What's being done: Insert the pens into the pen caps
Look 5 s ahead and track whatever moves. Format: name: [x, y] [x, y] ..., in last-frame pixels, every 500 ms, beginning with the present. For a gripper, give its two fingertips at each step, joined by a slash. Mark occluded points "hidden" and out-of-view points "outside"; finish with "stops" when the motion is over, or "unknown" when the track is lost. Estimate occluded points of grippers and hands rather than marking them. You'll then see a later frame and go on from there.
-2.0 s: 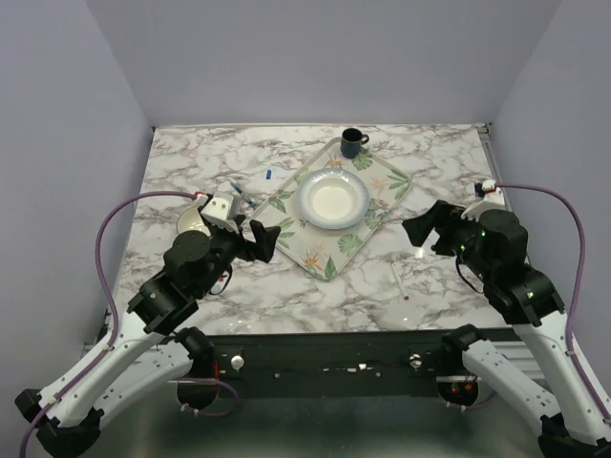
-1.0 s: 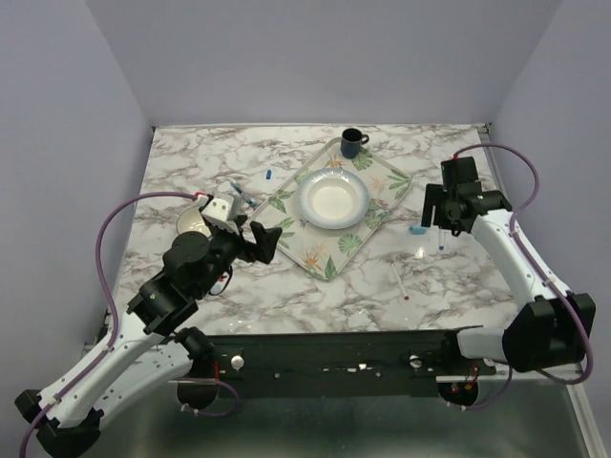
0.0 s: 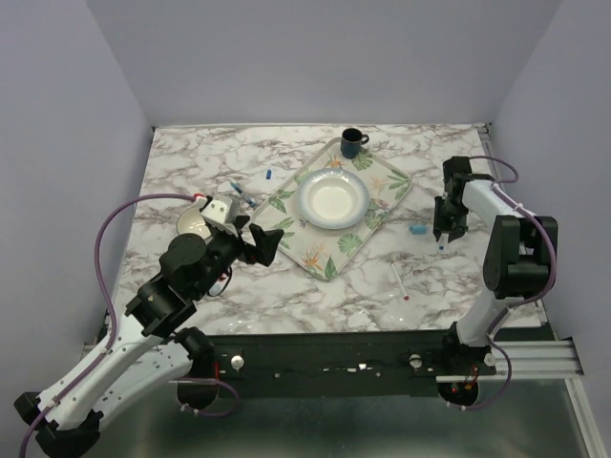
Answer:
white pen with blue tip: [442, 232] [442, 232] [425, 233] [385, 238] [345, 242] [320, 242] [324, 248] [321, 247] [351, 239] [369, 251] [370, 254]
robot's left gripper: [251, 216]/[282, 229] [251, 216]/[282, 229] [249, 217]/[281, 229] [252, 217]/[281, 228] [299, 219]/[318, 228] [320, 228]/[329, 236] [327, 240]/[327, 240] [322, 237]/[324, 238] [284, 189]/[309, 195] [263, 160]/[281, 162] [268, 167]/[278, 168]
robot's right gripper: [439, 240]/[449, 241] [438, 244]/[446, 245] [441, 245]/[441, 245] [428, 219]/[428, 219] [337, 255]/[337, 255] [323, 263]/[323, 263] [319, 269]/[322, 266] [317, 265]/[317, 265] [343, 257]/[343, 257] [364, 269]/[364, 269] [364, 273]/[364, 273]

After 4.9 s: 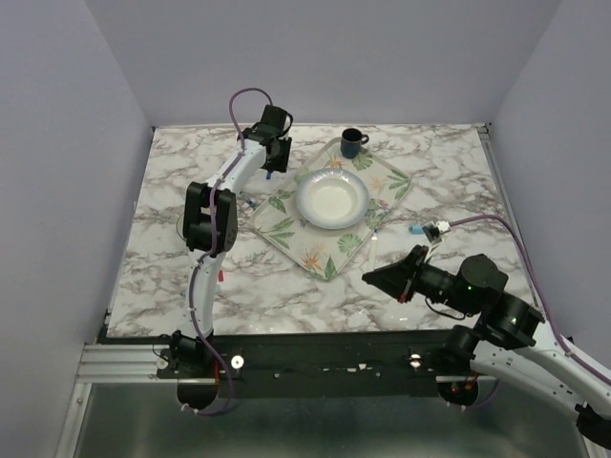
white pen with blue tip: [372, 255] [362, 252] [374, 248] [372, 253] [352, 256] [332, 260] [314, 255] [306, 242] [304, 237] [305, 235] [305, 232]
small dark blue pen cap: [268, 175] [268, 175] [268, 175] [272, 178] [285, 190] [298, 203] [306, 207] stops
robot's left gripper: [268, 168]/[279, 170] [262, 166]/[272, 167] [265, 172]/[272, 172] [266, 174]/[270, 174] [269, 182]/[269, 182] [301, 172]/[301, 172] [306, 197]/[306, 197] stops
robot's right gripper: [365, 273]/[365, 273] [358, 271]/[358, 271] [366, 268]/[366, 268] [370, 271]/[370, 271] [367, 270]/[367, 270] [341, 278]/[341, 278] [312, 275]/[312, 275] [303, 260]/[303, 260] [301, 255]/[301, 255] [301, 253]/[301, 253] [302, 245]/[302, 245]

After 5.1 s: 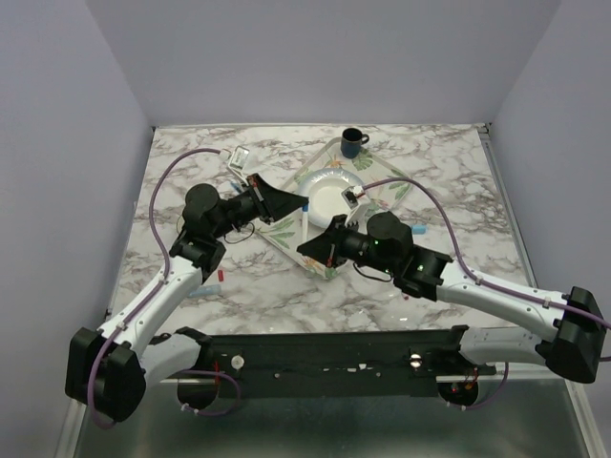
white pen with blue tip: [305, 231] [313, 226] [323, 240] [323, 254] [321, 260] [320, 260] [321, 260] [322, 260] [321, 260] [325, 256] [333, 256]
small dark blue pen cap: [305, 206] [313, 202] [323, 217] [322, 231] [319, 238] [317, 237] [318, 235] [317, 236] [313, 236] [317, 231] [323, 233]
robot's left gripper: [307, 198]/[307, 198] [310, 211]/[314, 213] [312, 219]/[317, 228] [320, 209]/[324, 222] [322, 214]/[324, 226] [323, 220]/[324, 229] [325, 230]/[325, 230] [324, 220]/[324, 220] [319, 226]/[319, 226] [318, 221]/[318, 221] [329, 224]/[329, 224]
robot's right gripper: [302, 245]/[302, 245] [307, 247]/[307, 247] [319, 266]/[319, 266] [322, 278]/[322, 278] [318, 279]/[318, 279] [318, 279]/[318, 279] [319, 278]/[319, 278] [323, 269]/[323, 269] [327, 272]/[327, 272] [328, 268]/[328, 268] [339, 267]/[339, 267]

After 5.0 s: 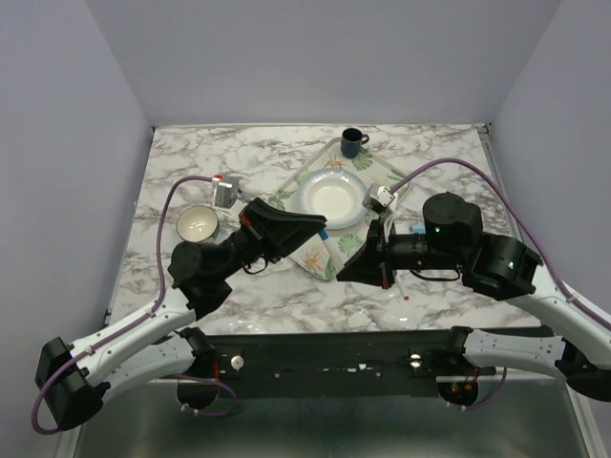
white pen with blue tip: [332, 256] [345, 260] [352, 257] [346, 241] [353, 242] [368, 275] hidden [360, 287] stops
small dark blue pen cap: [323, 233] [332, 240] [342, 237] [344, 220] [357, 222] [370, 256] hidden [356, 269] stops
robot's left gripper: [328, 224]/[328, 224] [336, 234]/[336, 234] [350, 235]/[350, 235] [351, 227]/[354, 231] [326, 234]/[344, 248] [250, 216]/[284, 225] [229, 214]/[266, 221] [223, 215]/[261, 220] [227, 215]/[265, 221] stops
robot's right gripper: [339, 267]/[339, 267] [356, 273]/[356, 273] [365, 275]/[365, 275] [340, 256]/[340, 256] [348, 255]/[348, 255] [364, 292]/[364, 292] [365, 304]/[365, 304] [359, 301]/[364, 302] [357, 297]/[364, 297] [386, 260]/[395, 261] [394, 275]/[405, 276]

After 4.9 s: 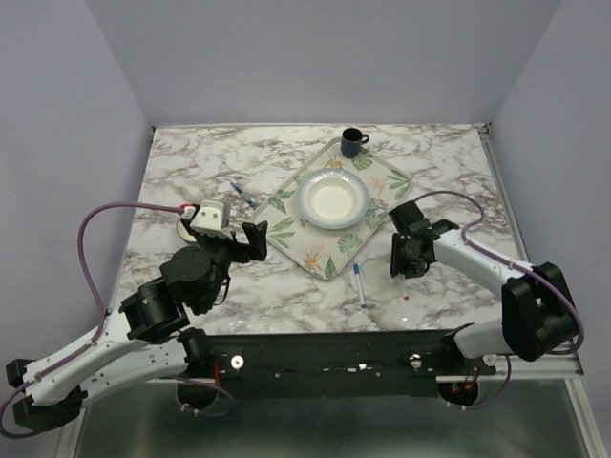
white pen with red tip: [399, 281] [396, 280] [392, 277] [377, 258] [355, 264] [349, 266] [350, 264] [357, 262] [366, 261] [372, 260] [378, 258]
robot's left gripper: [228, 215]/[266, 221] [227, 215]/[264, 221] [255, 223]/[289, 234] [301, 235]/[330, 246] [345, 242]/[366, 252] [359, 245]/[362, 247] [363, 244]/[363, 244] [365, 237]/[365, 237] [329, 224]/[358, 227] [218, 233]/[245, 226] [214, 267]/[214, 267]
robot's right gripper: [394, 274]/[406, 276] [394, 281]/[400, 282] [393, 279]/[393, 279] [376, 257]/[376, 257] [351, 264]/[351, 264] [350, 266]/[350, 266] [351, 275]/[353, 271] [351, 273]/[351, 273] [358, 272]/[358, 272] [366, 273]/[366, 273] [372, 273]/[372, 273]

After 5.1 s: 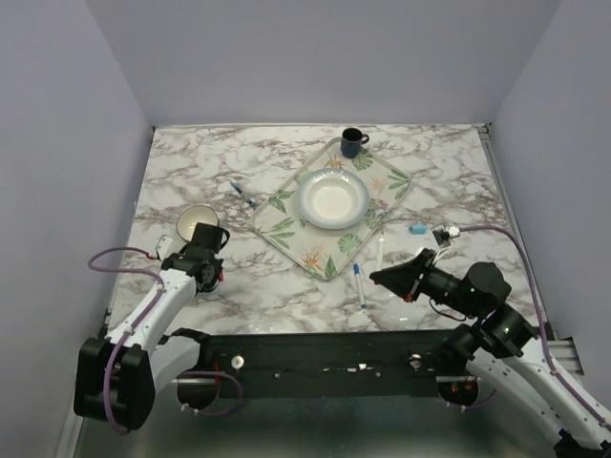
white pen with red tip: [379, 258] [383, 256] [385, 256] [386, 256] [386, 256] [386, 257] [387, 258] [388, 257] [390, 256] [380, 260] [343, 274]
small red pen cap: [221, 276] [221, 276] [221, 276] [223, 276] [226, 277] [228, 278] hidden hidden hidden [249, 250] [288, 217]
robot's left gripper: [213, 272]/[213, 272] [215, 266]/[215, 266] [215, 268]/[215, 268] [224, 270]/[224, 270] [231, 270]/[231, 269] [221, 285]/[224, 270] [225, 285]/[226, 272] [226, 285]/[227, 273] [226, 282]/[227, 276] [240, 264]/[240, 264] [290, 213]/[290, 213]
robot's right gripper: [372, 273]/[372, 273] [375, 272]/[375, 272] [376, 273]/[376, 273] [378, 274]/[378, 274] [378, 274]/[378, 274] [378, 274]/[378, 274] [379, 275]/[379, 275] [381, 274]/[381, 274] [382, 273]/[382, 273] [377, 274]/[377, 274] [341, 288]/[341, 288]

